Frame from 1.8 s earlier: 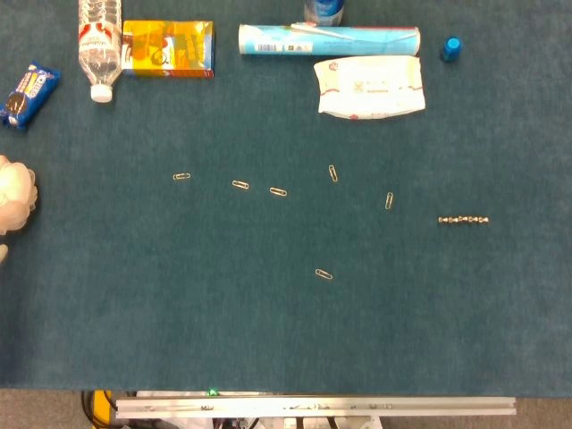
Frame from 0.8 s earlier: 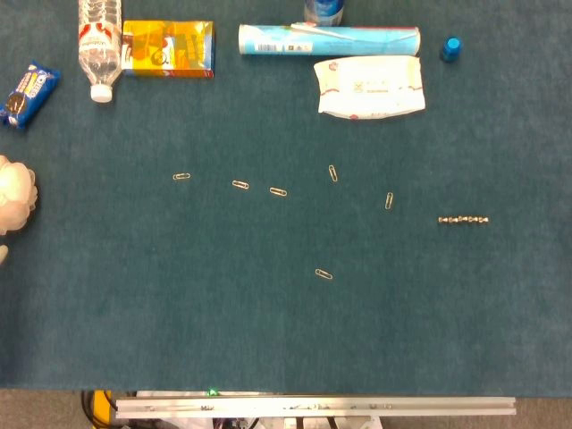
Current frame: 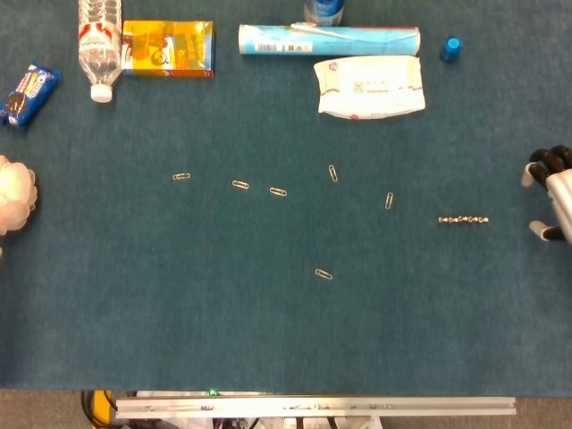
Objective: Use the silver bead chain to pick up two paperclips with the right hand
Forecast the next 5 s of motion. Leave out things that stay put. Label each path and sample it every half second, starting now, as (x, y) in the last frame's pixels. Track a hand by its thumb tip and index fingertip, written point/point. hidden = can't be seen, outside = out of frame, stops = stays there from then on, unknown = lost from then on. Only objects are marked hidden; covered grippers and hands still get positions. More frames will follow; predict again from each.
silver bead chain: (463, 219) (463, 219) (463, 219) (463, 219) (463, 219) (463, 219) (463, 219) (464, 218) (465, 218) (469, 221) (481, 215)
right robot hand: (534, 225)/(526, 183) (510, 234)/(505, 200) (502, 228)/(501, 203) (495, 229)/(494, 208) (488, 229)/(487, 213) (483, 228)/(480, 212) (478, 229)/(477, 213) (478, 224)/(477, 212) (479, 223)/(478, 211) (484, 227)/(483, 215) (495, 221)/(495, 209)

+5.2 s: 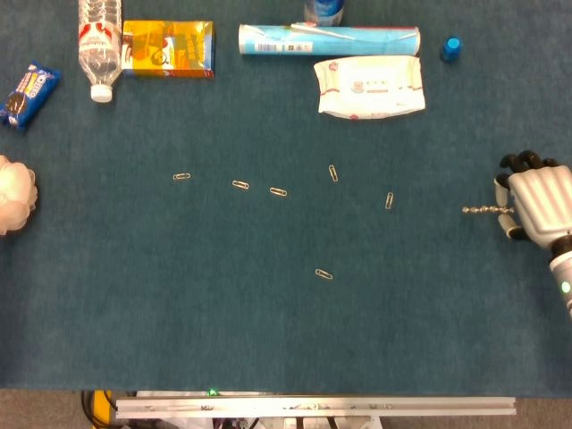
silver bead chain: (488, 210) (476, 190) (444, 190) (418, 191) (400, 184) (387, 170) (373, 164) (362, 164) (357, 164) (382, 161) (422, 179)
metal paperclip: (389, 201) (389, 201) (389, 201) (387, 200) (379, 193) (365, 179) (352, 173) (340, 174) (336, 173) (361, 169) (399, 185)
metal paperclip: (333, 173) (333, 173) (333, 173) (333, 173) (333, 173) (333, 173) (333, 173) (334, 173) (342, 171) (367, 166) (406, 183)
right robot hand: (502, 216)/(502, 204) (490, 198)/(489, 185) (455, 196)/(453, 183) (429, 196)/(426, 183) (413, 189)/(409, 176) (398, 176)/(395, 162) (383, 169)/(380, 156) (369, 169)/(367, 157) (365, 170)/(362, 157) (392, 167)/(390, 154) (433, 186)/(430, 173)

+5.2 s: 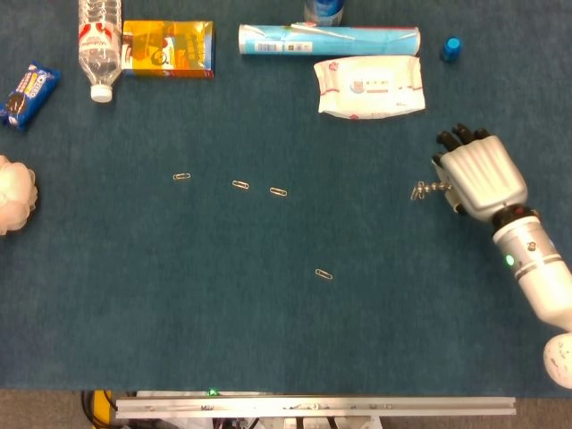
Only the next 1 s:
silver bead chain: (438, 187) (450, 198) (456, 198)
metal paperclip: (415, 192) (426, 201) (431, 199)
metal paperclip: (421, 189) (429, 200) (432, 198)
right robot hand: (449, 194)/(446, 181) (466, 205)/(460, 187) (496, 213)/(478, 152)

